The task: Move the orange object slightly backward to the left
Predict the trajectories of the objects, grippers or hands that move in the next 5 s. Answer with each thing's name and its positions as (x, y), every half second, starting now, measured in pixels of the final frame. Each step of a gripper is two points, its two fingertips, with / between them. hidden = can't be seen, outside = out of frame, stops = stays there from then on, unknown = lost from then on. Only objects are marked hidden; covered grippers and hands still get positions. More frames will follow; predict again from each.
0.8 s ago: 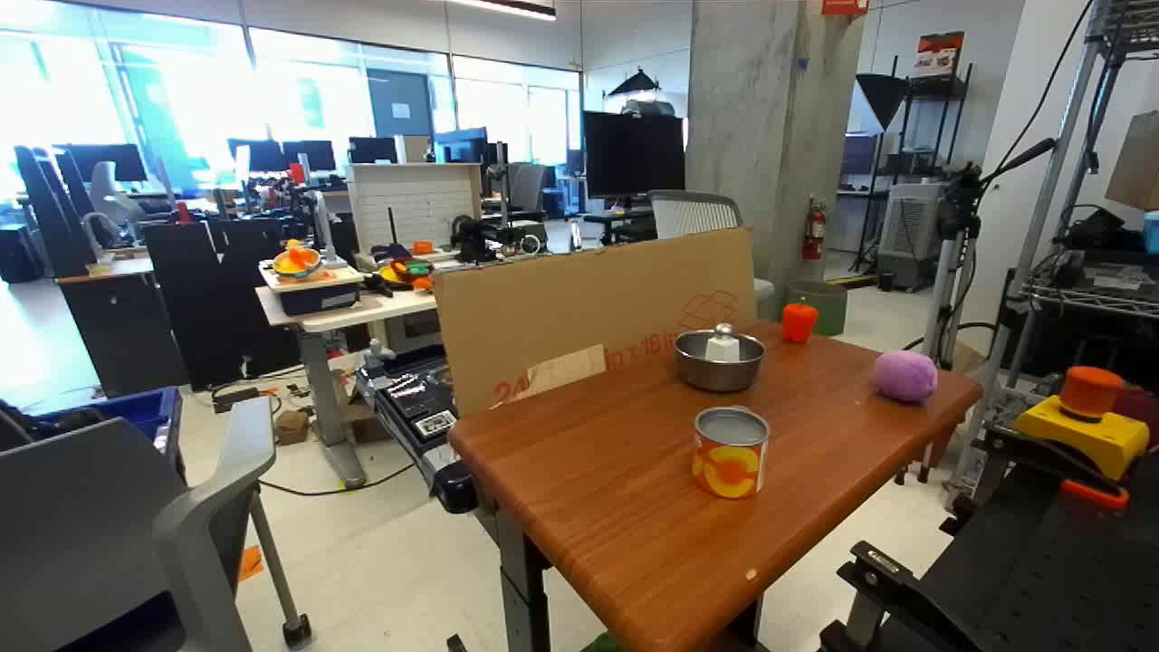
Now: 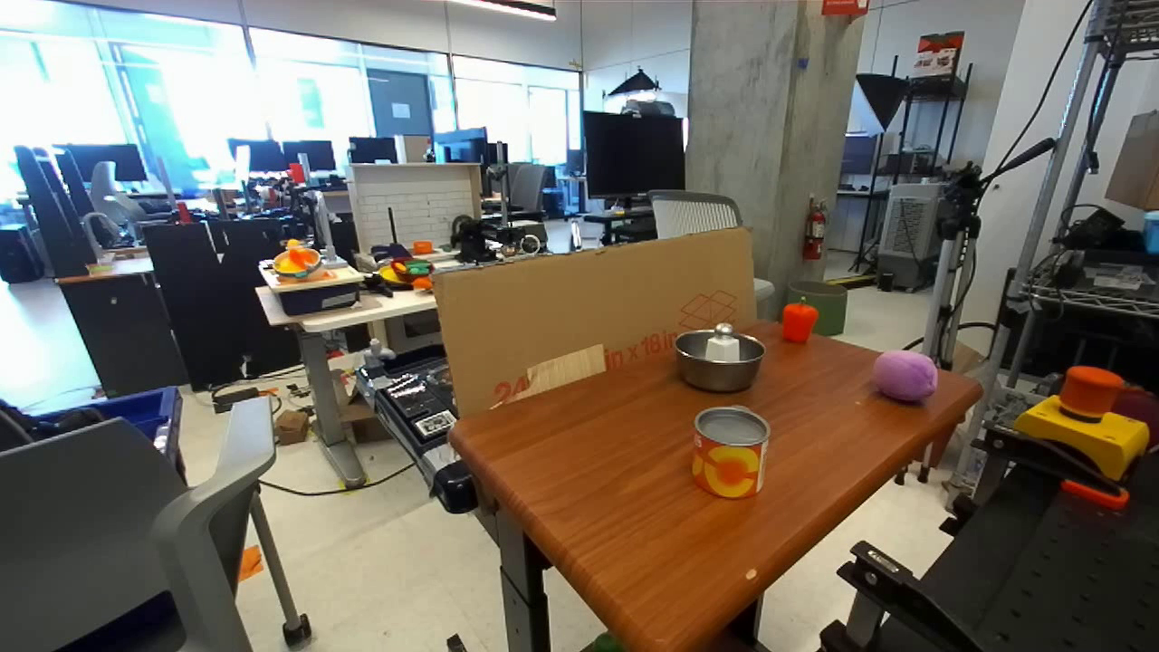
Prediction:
orange toy bell pepper: (799, 322) (799, 322) (799, 322) (799, 322) (799, 322) (799, 322) (799, 322) (795, 313) (789, 294) (811, 293) (838, 294)
gripper: outside (1001, 11)/(936, 22) (943, 160)/(880, 176) (907, 230)/(846, 245) (880, 277)/(820, 287) (859, 294)/(802, 303) (837, 300)/(787, 311) (821, 317)/(792, 327) (805, 299)/(783, 306) (788, 220)/(766, 222) (848, 223)/(829, 223)

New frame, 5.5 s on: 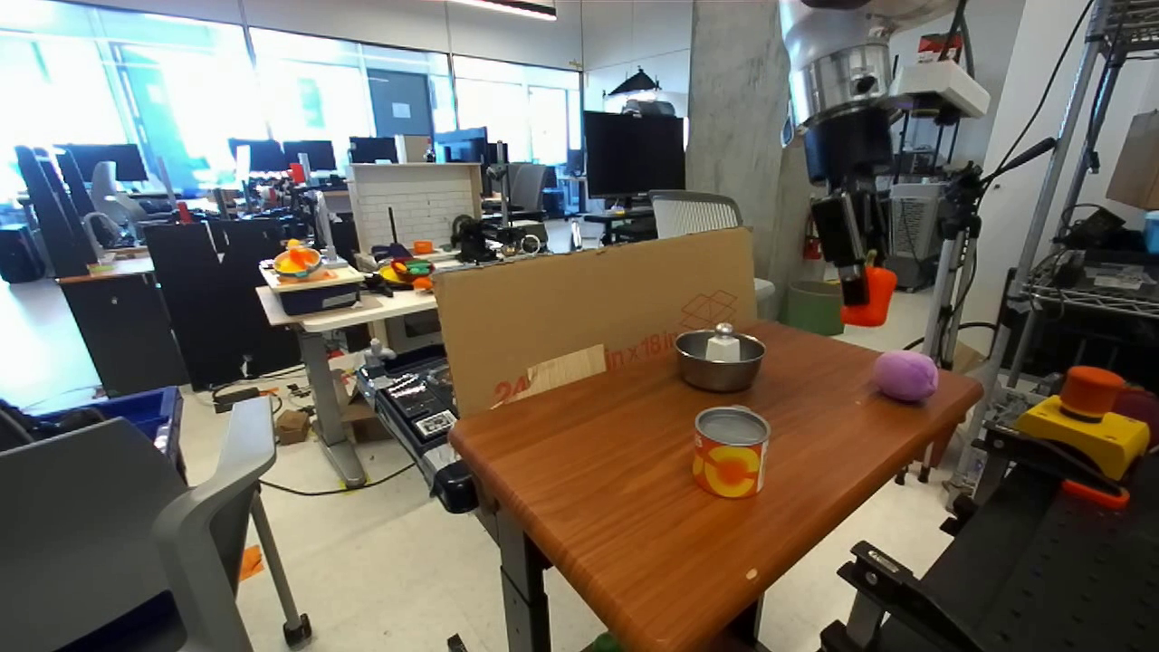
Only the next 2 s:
orange toy bell pepper: (867, 295) (876, 356) (880, 404) (875, 418) (873, 417)
gripper: (875, 297)/(859, 302) (887, 365)/(877, 380) (883, 402)/(874, 422) (873, 407)/(861, 428) (880, 378)/(859, 414)

